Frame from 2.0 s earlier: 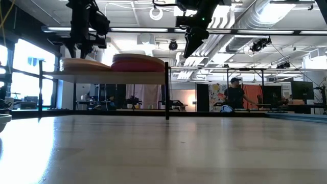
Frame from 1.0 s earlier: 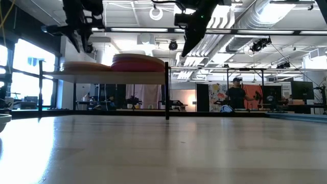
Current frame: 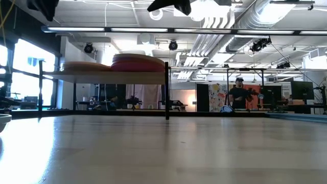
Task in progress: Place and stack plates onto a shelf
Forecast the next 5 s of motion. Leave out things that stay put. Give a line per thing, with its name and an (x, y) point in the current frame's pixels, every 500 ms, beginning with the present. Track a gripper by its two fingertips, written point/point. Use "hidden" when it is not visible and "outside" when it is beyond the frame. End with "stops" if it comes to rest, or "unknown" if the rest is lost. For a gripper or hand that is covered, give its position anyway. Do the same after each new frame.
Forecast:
pale green plate: (2, 123) (2, 123) (2, 123) (2, 123) (2, 123) (3, 123) (4, 120) (39, 87) (75, 53) (100, 35) (105, 30)
robot's left gripper: (52, 21)/(53, 17) (18, 43)/(17, 39) outside outside outside outside outside (8, 95)/(8, 95) (62, 60)/(62, 60) (82, 45)/(82, 45) (82, 32)/(82, 32)
robot's right gripper: outside/(148, 10) outside/(149, 7) outside/(149, 8) outside/(149, 8) outside/(150, 7) outside/(149, 3) outside/(150, 7) (147, 13)/(153, 20) (155, 13)/(159, 17) (162, 24)/(165, 26) (164, 28)/(166, 30)

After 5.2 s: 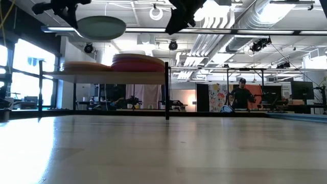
pale green plate: (100, 28) (89, 41) (90, 46) (89, 54) (88, 58) (87, 60) (86, 64) stops
robot's left gripper: (77, 28)/(77, 28) (61, 37)/(61, 37) (65, 42)/(65, 42) (63, 48)/(63, 49) (66, 53)/(66, 54) (65, 53)/(66, 54) (59, 53)/(63, 54) (64, 53)/(67, 53) (106, 35)/(108, 34) (95, 33)/(95, 31) (80, 27)/(78, 23)
robot's right gripper: (166, 32)/(168, 34) (167, 39)/(170, 41) (169, 41)/(172, 42) (173, 44)/(175, 45) (175, 44)/(176, 46) (176, 45)/(177, 46) (176, 45)/(177, 46) (178, 46)/(179, 47) (194, 70)/(196, 73) (167, 48)/(171, 54) (152, 23)/(156, 32)

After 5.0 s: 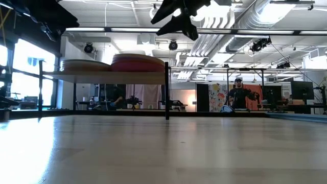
robot's left gripper: (80, 27)/(78, 23) (75, 29)/(73, 26) (78, 44)/(77, 41) (81, 51)/(79, 48) stops
robot's right gripper: (152, 23)/(156, 32) (148, 13)/(152, 24) outside/(146, 10) outside/(146, 4) outside outside/(204, 0) (240, 17)/(236, 26) (256, 23)/(251, 31) (258, 37)/(253, 44) (257, 48)/(253, 56) (257, 48)/(253, 56)

